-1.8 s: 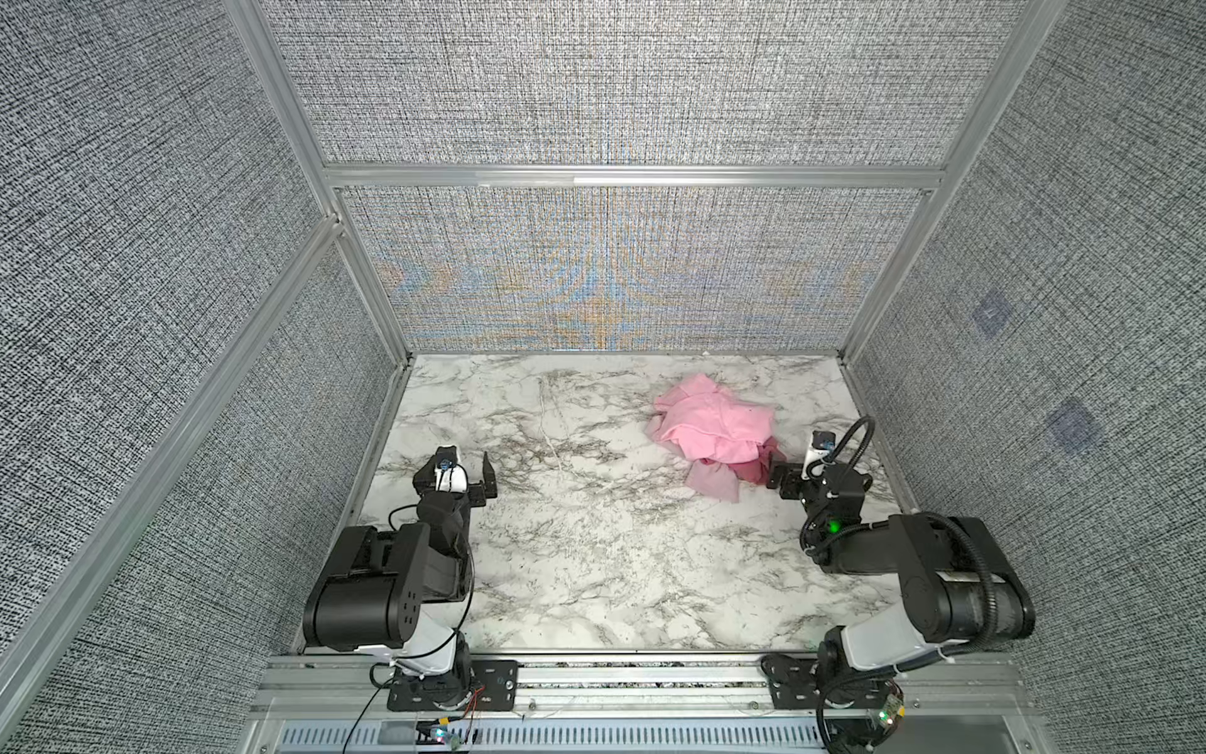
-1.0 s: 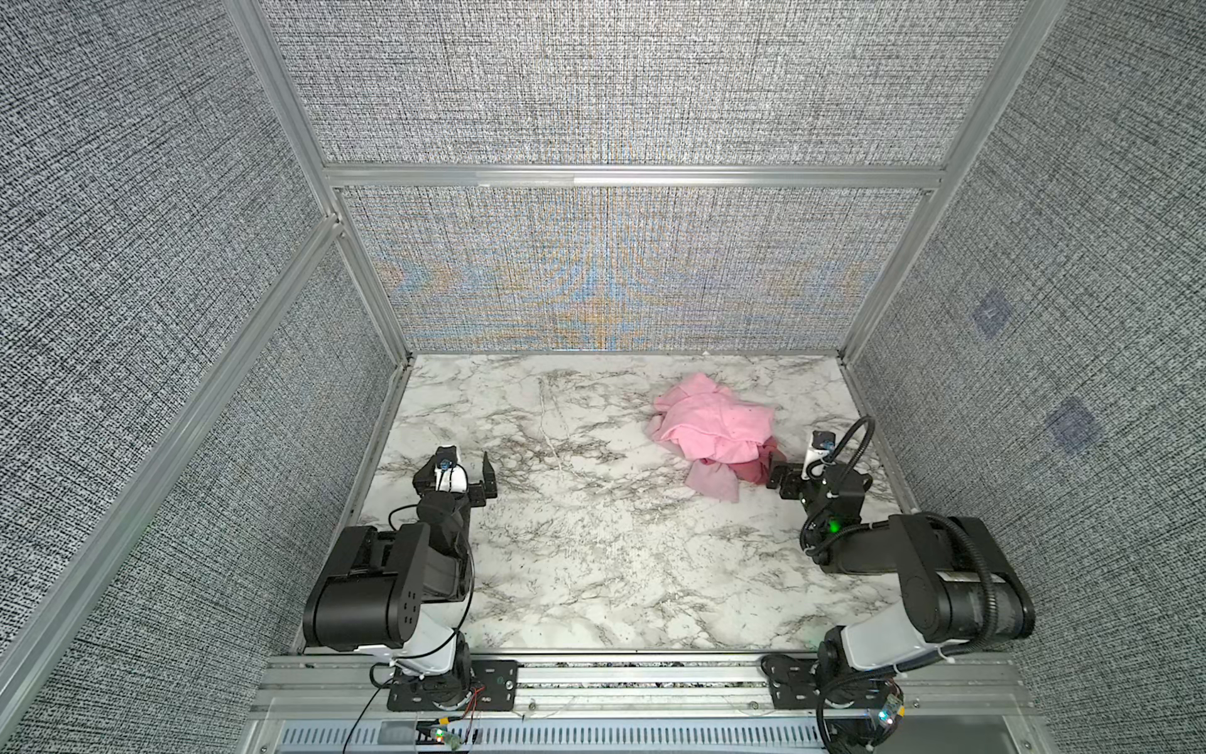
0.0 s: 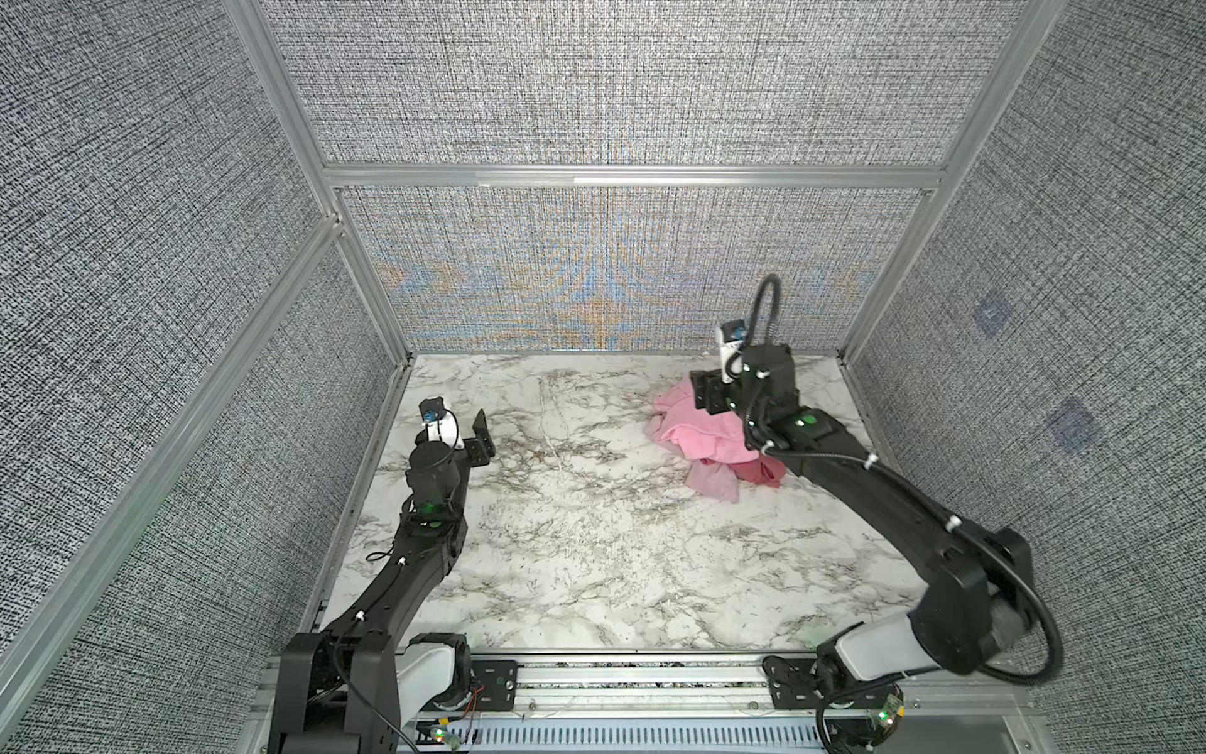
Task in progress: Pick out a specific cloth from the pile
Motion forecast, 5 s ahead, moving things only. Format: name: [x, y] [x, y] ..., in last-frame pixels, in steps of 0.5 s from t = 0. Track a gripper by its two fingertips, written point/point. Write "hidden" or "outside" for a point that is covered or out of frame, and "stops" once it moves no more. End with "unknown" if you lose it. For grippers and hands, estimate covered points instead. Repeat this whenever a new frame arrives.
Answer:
pale mauve cloth: [701, 449] [701, 449] [701, 449] [701, 449] [701, 449] [701, 449] [701, 449] [702, 449] [706, 444] [712, 427] [716, 414]
bright pink cloth: [712, 420] [712, 420] [712, 420] [712, 420] [712, 420] [712, 420] [714, 420] [721, 422] [738, 425] [756, 421] [762, 417]
robot's left gripper: [444, 418]/[481, 412] [451, 420]/[486, 411] [453, 428]/[489, 419] [455, 431]/[490, 422] [455, 431]/[490, 423] [455, 431]/[491, 423] [455, 431]/[491, 423] [453, 427]/[489, 419] [460, 414]/[494, 405] [456, 398]/[490, 389] [452, 398]/[486, 388]
robot's right gripper: [692, 374]/[731, 365] [634, 397]/[653, 391] [636, 409]/[651, 404] [645, 417]/[659, 410] [644, 419]/[660, 411] [647, 423]/[661, 415] [653, 411]/[654, 411] [665, 391]/[666, 391] [702, 380]/[703, 380] [735, 357]/[735, 357] [755, 335]/[755, 335]

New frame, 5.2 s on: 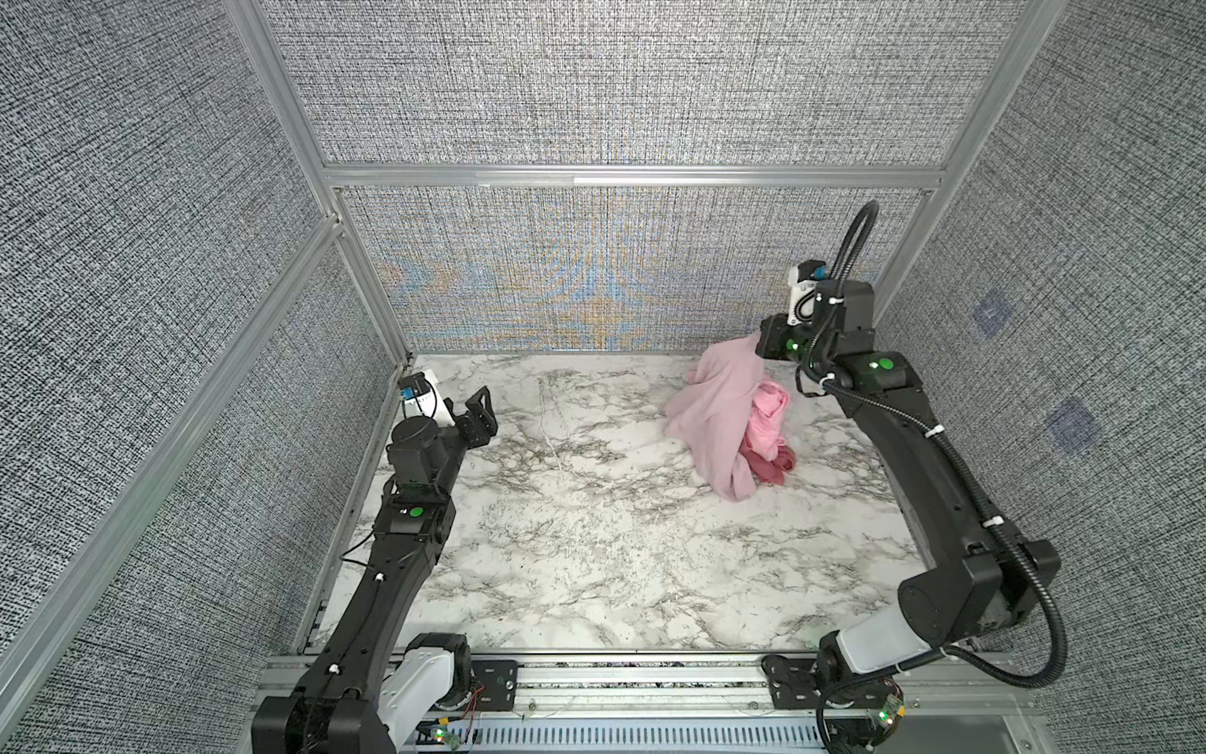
pale mauve cloth: [718, 411] [735, 400] [714, 383] [634, 396] [588, 426] [544, 465] [522, 491] [521, 493] [528, 489] stops
robot's left gripper: [451, 400]/[486, 390] [449, 399]/[484, 388] [445, 397]/[480, 386] [436, 396]/[473, 384] [409, 415]/[449, 400] [385, 429]/[428, 411] [381, 435]/[426, 417] [442, 436]/[478, 426] [542, 451]/[574, 452] [598, 450]/[625, 455] [614, 458]/[637, 463]
robot's right gripper: [766, 323]/[766, 323] [779, 298]/[780, 298] [732, 268]/[733, 268] [657, 277]/[657, 277] [556, 325]/[557, 325] [475, 398]/[475, 397] [435, 452]/[454, 439] [513, 460]/[534, 445] [641, 462]/[665, 454] [703, 479]/[730, 476] [725, 496]/[752, 496]

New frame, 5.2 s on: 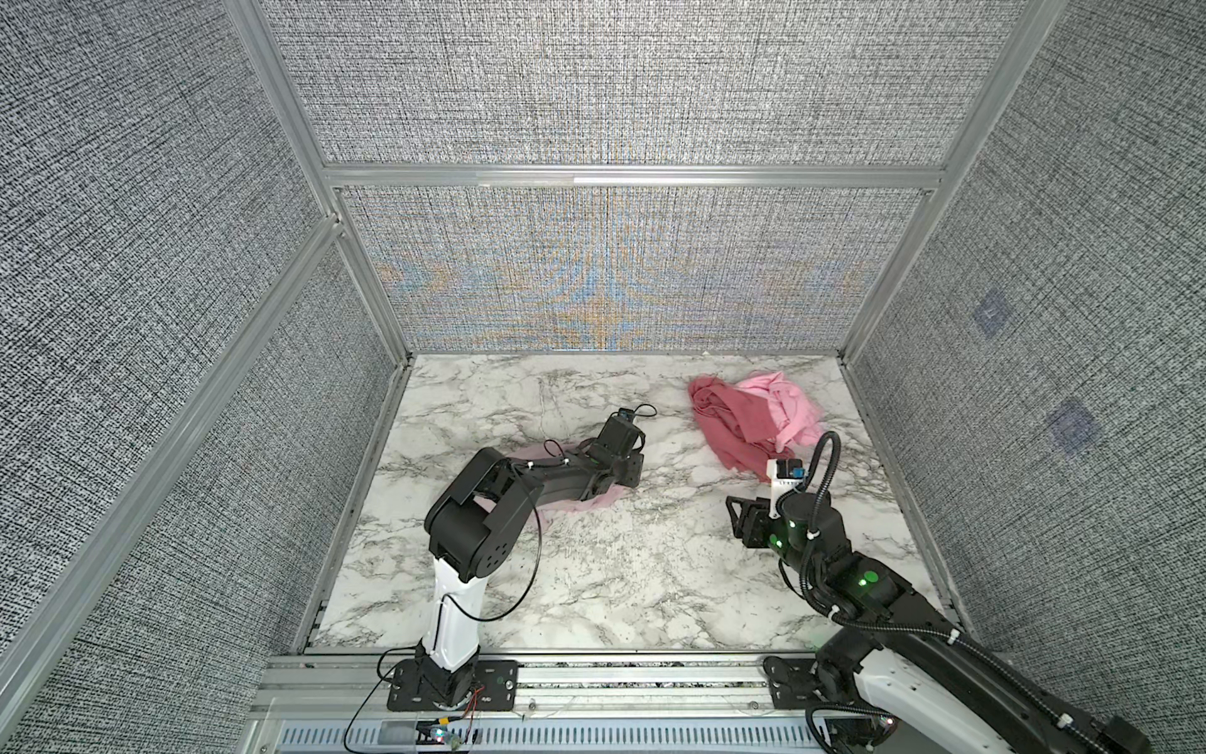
robot's left gripper: [617, 459]/[639, 465] [624, 463]/[626, 464] [635, 409]/[637, 409] [574, 405]/[577, 405] [509, 439]/[511, 439] [478, 485]/[481, 484] [473, 498]/[493, 491] [485, 516]/[507, 506] [494, 539]/[514, 529] stops
robot's right gripper: [728, 500]/[754, 501] [729, 500]/[755, 502] [724, 493]/[750, 495] [699, 480]/[724, 480] [669, 464]/[691, 461] [654, 461]/[675, 458] stops

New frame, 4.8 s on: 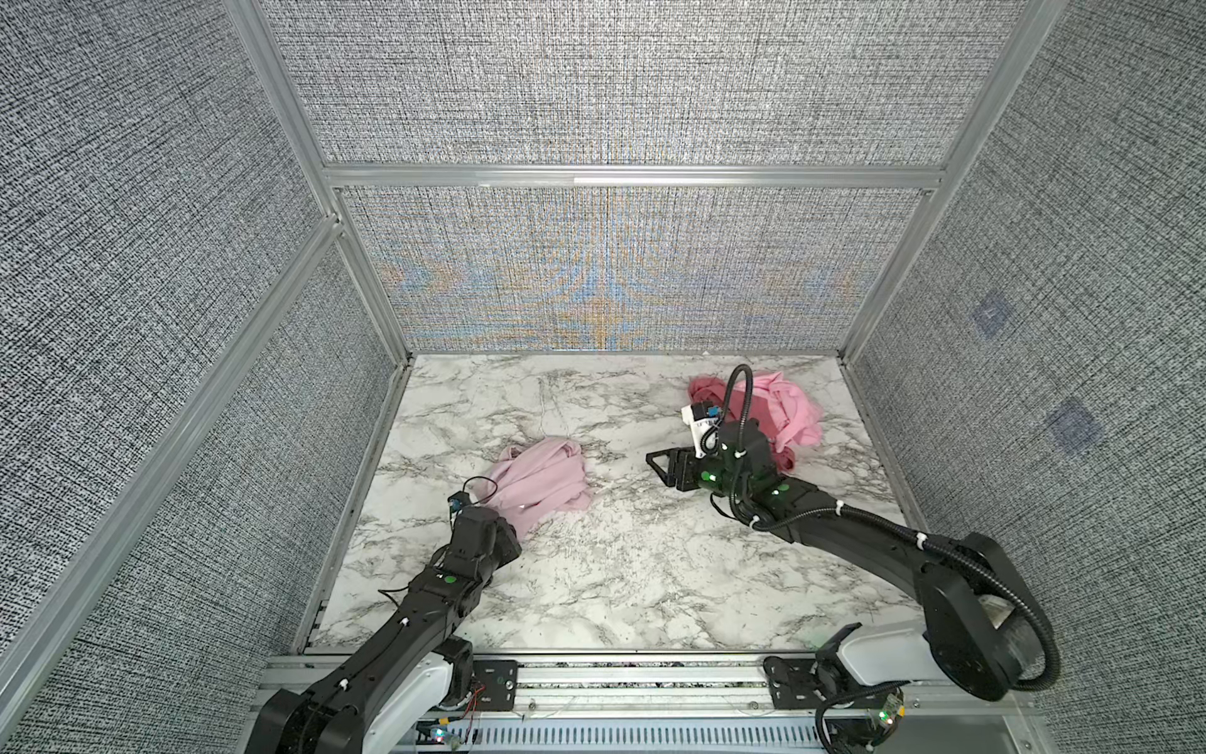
pale mauve cloth: [531, 484] [531, 484] [531, 481] [533, 485] [546, 480] [560, 473] [563, 472] [563, 471] [562, 471] [511, 464] [481, 454]
robot's left gripper: [494, 540]/[513, 529] [498, 528]/[507, 522] [494, 513]/[496, 512] [494, 482]/[497, 481] [540, 442]/[541, 442] [586, 472]/[587, 472] [576, 476]/[588, 475] [561, 473]/[578, 470] [569, 463]/[585, 460] [500, 461]/[514, 454] [470, 457]/[482, 448]
robot's right gripper: [647, 457]/[667, 455] [647, 457]/[667, 454] [647, 458]/[668, 455] [650, 458]/[670, 456] [659, 461]/[680, 458] [672, 464]/[693, 461] [675, 463]/[697, 461] [679, 453]/[702, 450] [675, 451]/[698, 448] [670, 443]/[693, 441] [681, 441]/[705, 439]

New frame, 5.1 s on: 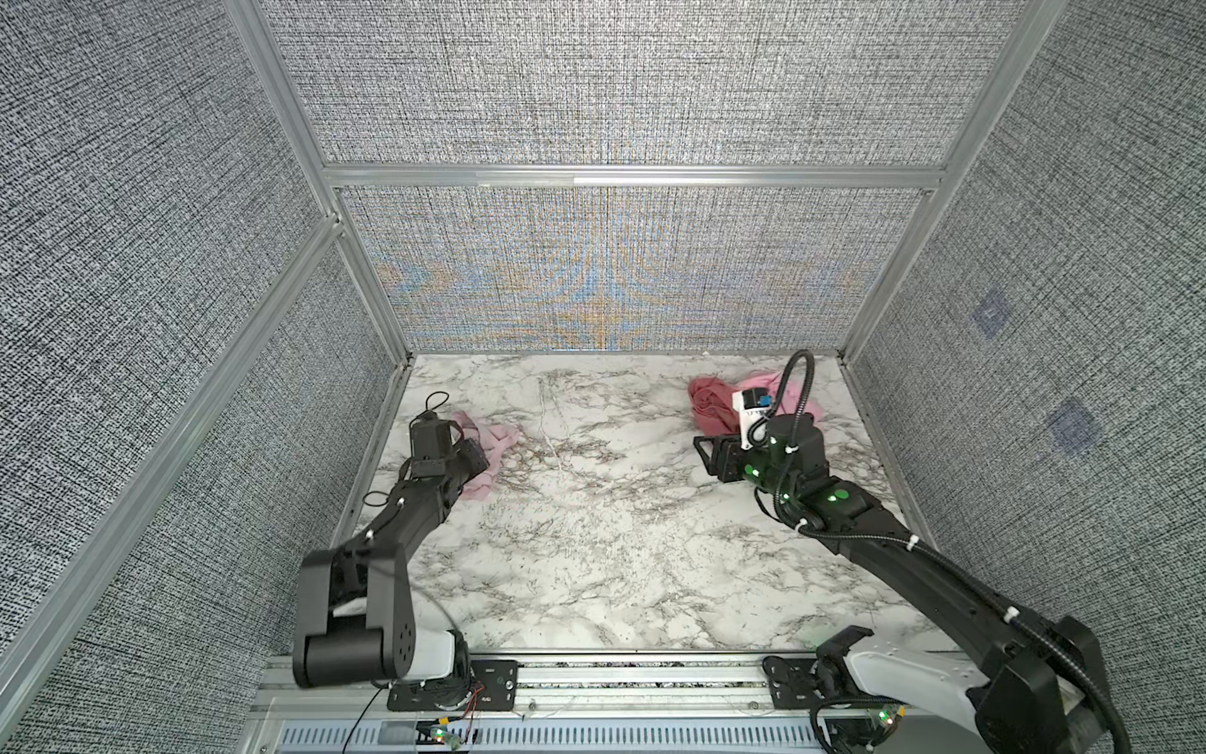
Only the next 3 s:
robot's left gripper: [469, 458]/[482, 449] [449, 459]/[473, 453] [427, 461]/[457, 454] [423, 466]/[457, 457] [444, 457]/[485, 456] [442, 456]/[490, 455] unknown
robot's right gripper: [696, 439]/[720, 437] [773, 453]/[809, 461] [796, 471]/[838, 482] [788, 461]/[834, 470] [771, 453]/[816, 455] [771, 454]/[816, 456] unknown

